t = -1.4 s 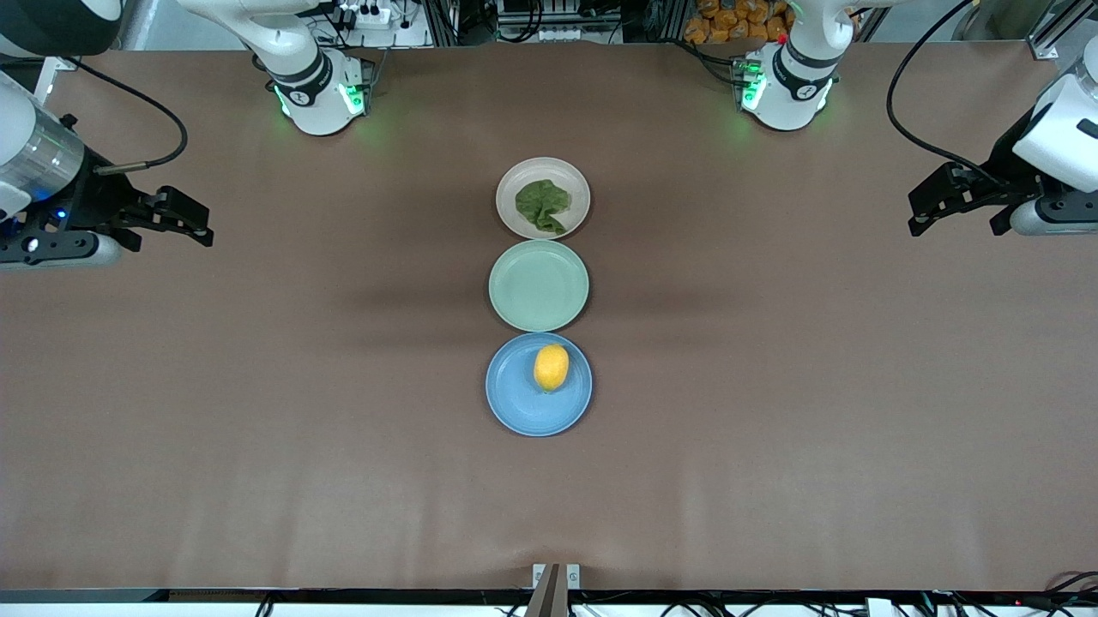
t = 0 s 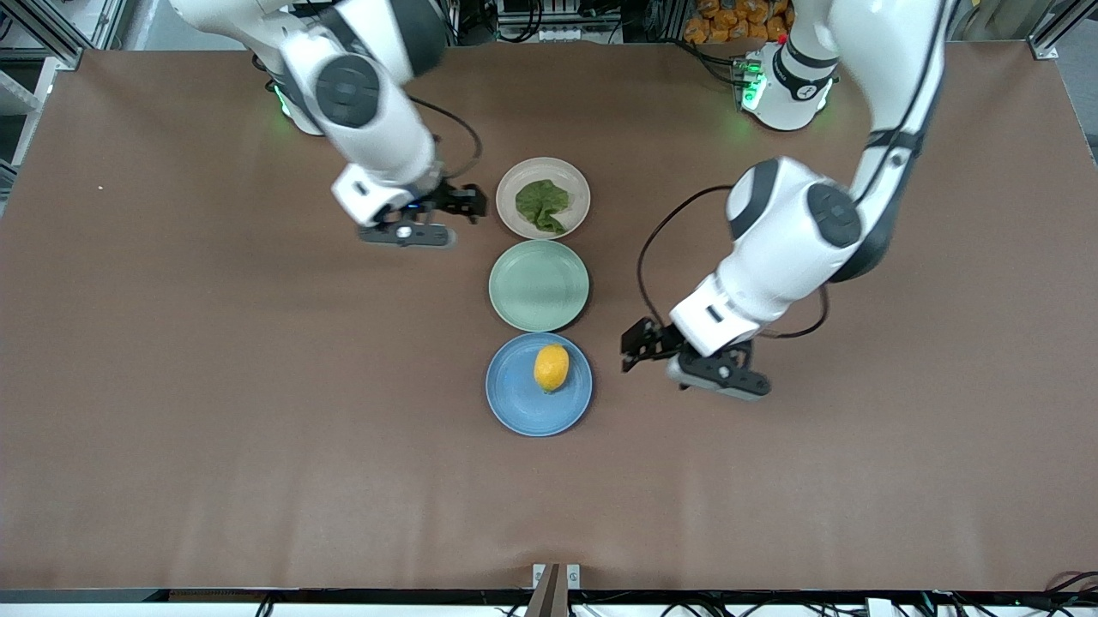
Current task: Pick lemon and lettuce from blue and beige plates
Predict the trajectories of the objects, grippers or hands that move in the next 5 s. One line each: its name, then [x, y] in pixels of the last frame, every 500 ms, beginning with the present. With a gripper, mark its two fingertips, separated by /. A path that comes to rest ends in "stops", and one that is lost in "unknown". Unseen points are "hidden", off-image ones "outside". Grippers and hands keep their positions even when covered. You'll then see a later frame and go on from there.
yellow lemon: [551, 367] [551, 367] [551, 367] [551, 367] [551, 368] [551, 369] [551, 371] [557, 380] [606, 392] [758, 386] [781, 390]
green lettuce leaf: [544, 204] [544, 204] [544, 204] [544, 204] [544, 204] [544, 204] [544, 204] [541, 205] [504, 228] [401, 286] [320, 309]
robot's left gripper: [622, 370]/[675, 386] [556, 376]/[603, 393] [535, 375]/[579, 392] [527, 372]/[570, 389] [524, 367]/[566, 383] [524, 365]/[564, 381] [530, 368]/[561, 381] [536, 376]/[564, 389] [573, 390]/[607, 402] [735, 388]/[770, 393] [766, 393]/[798, 397]
robot's right gripper: [419, 214]/[473, 216] [501, 218]/[547, 225] [516, 213]/[559, 218] [518, 212]/[560, 216] [526, 207]/[567, 211] [528, 207]/[568, 211] [542, 210]/[555, 211] [542, 205]/[544, 205] [505, 210]/[507, 210] [400, 284]/[402, 284] [301, 319]/[303, 319]

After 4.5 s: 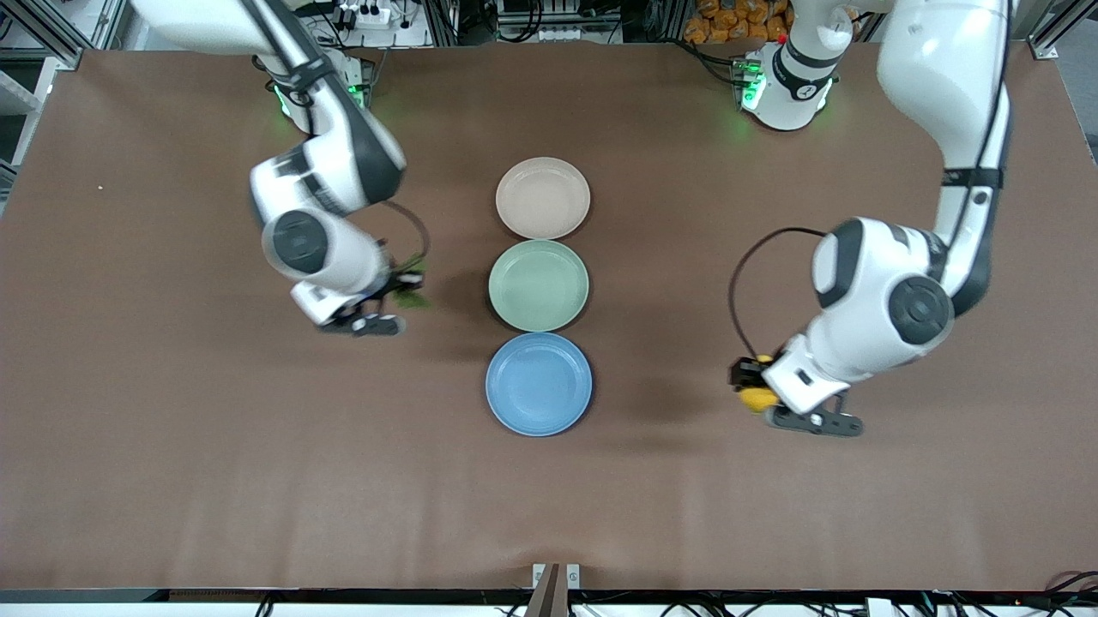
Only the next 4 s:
yellow lemon: [758, 386] [781, 390] [791, 387] stops
green lettuce leaf: [401, 286] [320, 309] [297, 315] [306, 319] stops
robot's left gripper: [735, 388]/[770, 393] [766, 393]/[798, 397] [767, 400]/[810, 407] [781, 407]/[833, 414] [843, 358]/[909, 365] [903, 284]/[977, 289] [919, 261]/[991, 264] [924, 257]/[998, 260] [928, 248]/[1003, 251]
robot's right gripper: [400, 284]/[402, 284] [301, 319]/[303, 319] [283, 318]/[285, 318] [275, 320]/[294, 316] [232, 322]/[277, 312] [173, 316]/[224, 308] [152, 295]/[211, 292] [146, 262]/[208, 261] [109, 245]/[177, 246]

